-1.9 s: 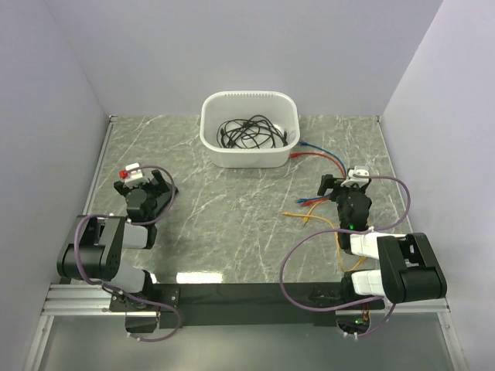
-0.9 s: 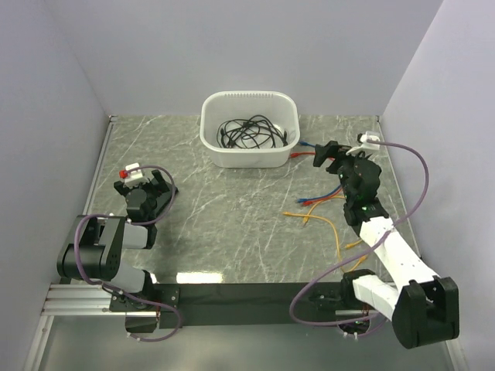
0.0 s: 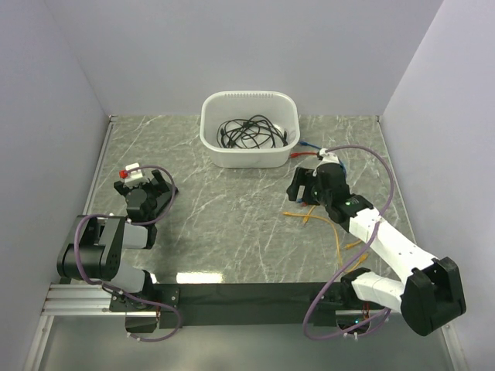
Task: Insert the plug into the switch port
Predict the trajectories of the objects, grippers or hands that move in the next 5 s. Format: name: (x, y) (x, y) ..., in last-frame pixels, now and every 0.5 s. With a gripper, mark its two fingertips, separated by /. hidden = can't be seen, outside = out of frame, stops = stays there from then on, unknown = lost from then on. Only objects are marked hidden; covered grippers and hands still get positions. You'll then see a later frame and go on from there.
yellow ethernet cable: (334, 237) (334, 237) (334, 237) (334, 237) (334, 237) (334, 237) (332, 240) (324, 249) (307, 261) (284, 268) (281, 253)
robot's left gripper: (134, 179)/(159, 172) (134, 179)/(159, 171) (136, 163)/(157, 149) (146, 170)/(165, 157) (147, 171)/(165, 158) (147, 172)/(165, 158) (147, 172)/(165, 158) (147, 171)/(165, 158) (147, 172)/(165, 159) (154, 178)/(172, 165) (161, 184)/(178, 173)
robot's right gripper: (288, 190)/(310, 193) (285, 197)/(307, 200) (281, 206)/(302, 206) (278, 209)/(298, 208) (282, 213)/(294, 212) (280, 212)/(292, 211) (282, 216)/(290, 215) (281, 219)/(289, 218) (273, 223)/(276, 222) (240, 231)/(242, 230) (223, 245)/(232, 236)

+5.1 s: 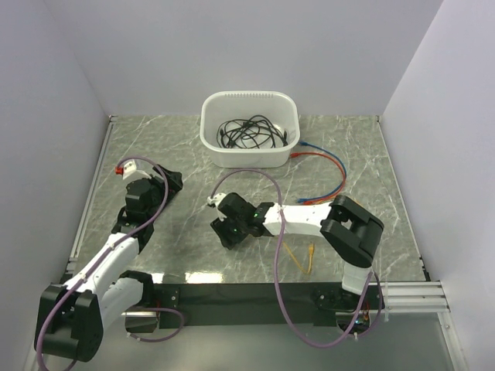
yellow ethernet cable: (281, 250) (279, 249) (281, 257) (280, 268) (258, 289) (253, 277) (252, 280) (252, 280) (262, 255) stops
robot's left gripper: (161, 184)/(178, 173) (160, 185)/(178, 173) (161, 187)/(179, 176) (167, 191)/(185, 182) (177, 190)/(194, 184) (204, 198)/(211, 204) (213, 209)/(216, 219) (220, 218)/(221, 219) (212, 202)/(212, 202) stops
robot's right gripper: (224, 245)/(233, 236) (235, 243)/(243, 236) (234, 246)/(238, 242) (229, 251)/(232, 248) (235, 247)/(235, 247) (231, 229)/(231, 229) (225, 232)/(225, 232) (224, 233)/(224, 233) (221, 227)/(235, 212) (223, 220)/(232, 211) (215, 218)/(222, 211)

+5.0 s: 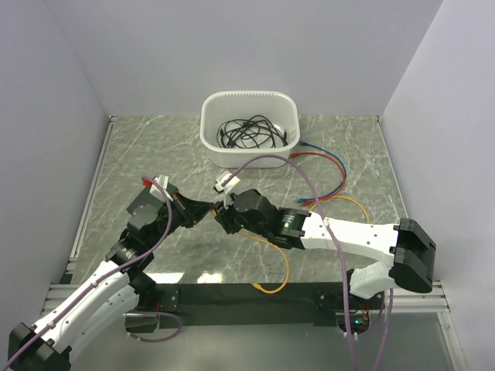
black network switch: (152, 200) (152, 200) (152, 200) (152, 200) (153, 200) (161, 202) (194, 211) (198, 215) (201, 220) stops
yellow ethernet cable: (265, 253) (265, 253) (266, 253) (271, 258) (277, 266) (277, 266) (277, 268) (275, 277) (264, 269) (259, 270) (256, 269)
robot's left gripper: (212, 203)/(212, 203) (212, 203)/(212, 203) (200, 207)/(213, 201) (147, 199)/(164, 181) (125, 204)/(139, 184) (145, 191)/(159, 175) (190, 193)/(205, 182) (190, 199)/(204, 187) (194, 205)/(207, 194) (191, 210)/(204, 198) (192, 210)/(205, 198)
robot's right gripper: (215, 218)/(222, 211) (215, 216)/(218, 213) (218, 213)/(220, 211) (235, 219)/(237, 218) (240, 225)/(242, 223) (240, 225)/(242, 223) (240, 226)/(242, 225) (233, 246)/(234, 244) (218, 245)/(220, 243) (220, 252)/(222, 251) (217, 251)/(219, 249)

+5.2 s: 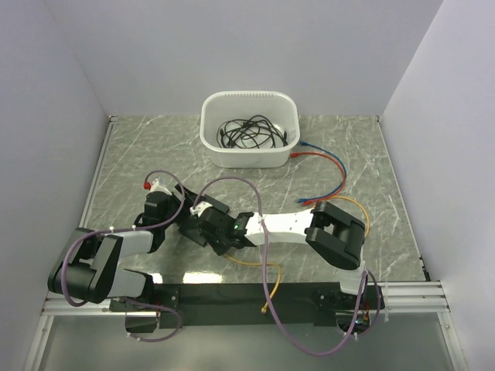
black network switch: (204, 221) (205, 221) (205, 220) (206, 220) (207, 221) (210, 221) (214, 221) (218, 220) (217, 220) (214, 221) (213, 225)
yellow ethernet cable: (255, 269) (255, 269) (255, 268) (255, 268) (259, 267) (262, 266) (266, 265) (270, 264) (270, 263) (268, 264) (272, 268)
robot's left gripper: (193, 210)/(205, 198) (193, 209)/(206, 198) (194, 208)/(207, 197) (195, 208)/(208, 197) (195, 209)/(208, 198) (200, 211)/(212, 202) (204, 211)/(216, 202) stops
robot's right gripper: (216, 249)/(217, 248) (217, 245)/(218, 244) (215, 247)/(217, 246) (215, 246)/(216, 244) (216, 244)/(218, 242) (223, 243)/(225, 241) (226, 243)/(227, 241) (230, 242)/(231, 240) (229, 242)/(231, 240) (221, 245)/(226, 239) (211, 251)/(222, 238)

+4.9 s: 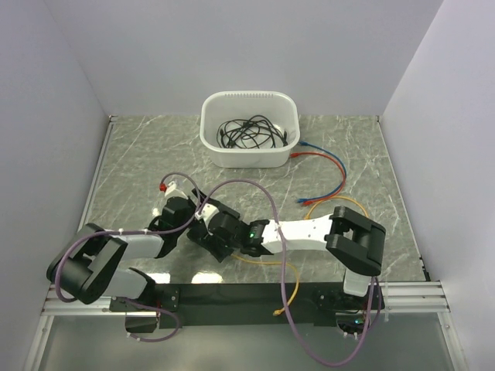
yellow ethernet cable: (272, 271) (273, 262) stops
robot's left gripper: (203, 212)/(219, 203) (202, 212)/(218, 203) (196, 212)/(213, 202) (191, 215)/(207, 205) (194, 220)/(209, 211) stops
robot's right gripper: (211, 251)/(222, 239) (207, 243)/(220, 230) (212, 231)/(227, 220) (271, 175)/(289, 175) (309, 183)/(322, 187) (309, 196)/(321, 201) (312, 199)/(319, 203) (310, 198)/(313, 199) (310, 198)/(310, 198) (299, 200)/(311, 204) (296, 209)/(307, 213)

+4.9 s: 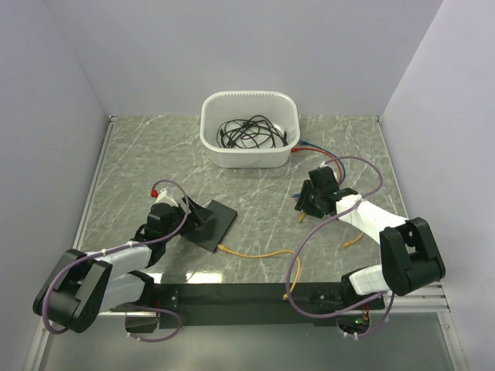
yellow ethernet cable: (341, 213) (340, 211) (334, 206) (307, 191) (298, 192) (289, 192) (284, 193) (283, 195) (281, 197) (274, 199) (259, 216)
red ethernet cable: (323, 172) (323, 172) (320, 171) (305, 164) stops
blue ethernet cable: (326, 171) (326, 171) (323, 170) (313, 167) stops
robot's left gripper: (198, 220)/(212, 212) (197, 221)/(211, 212) (198, 221)/(211, 212) (213, 215)/(225, 217) (234, 225)/(245, 231) (244, 221)/(256, 229) (253, 218)/(265, 226) (256, 219)/(262, 222) (259, 221)/(261, 222) (248, 222)/(248, 222) (232, 237)/(232, 237)
robot's right gripper: (296, 208)/(307, 212) (298, 215)/(304, 217) (297, 218)/(297, 218) (282, 203)/(282, 203) (273, 207)/(273, 207) (267, 209)/(267, 209) (263, 213)/(263, 213) (260, 216)/(260, 216) (259, 217)/(259, 217) (250, 217)/(252, 217) (252, 212)/(258, 208)

